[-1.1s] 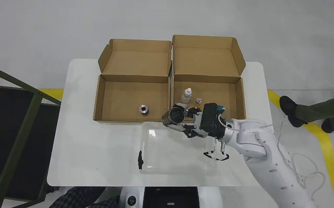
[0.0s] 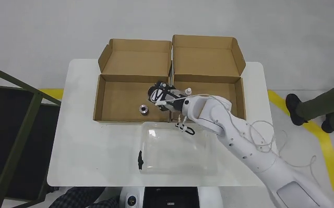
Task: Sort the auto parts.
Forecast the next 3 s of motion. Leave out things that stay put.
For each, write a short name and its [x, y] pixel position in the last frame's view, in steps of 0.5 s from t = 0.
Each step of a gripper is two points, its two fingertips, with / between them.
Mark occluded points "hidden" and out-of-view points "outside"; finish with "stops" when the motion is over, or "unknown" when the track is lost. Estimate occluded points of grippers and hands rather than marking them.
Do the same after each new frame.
robot's right gripper: [150, 100]/[156, 87] [148, 101]/[153, 89] [149, 102]/[154, 91] [147, 106]/[157, 86] [142, 107]/[157, 77] [163, 117]/[185, 82] [204, 117]/[232, 90]

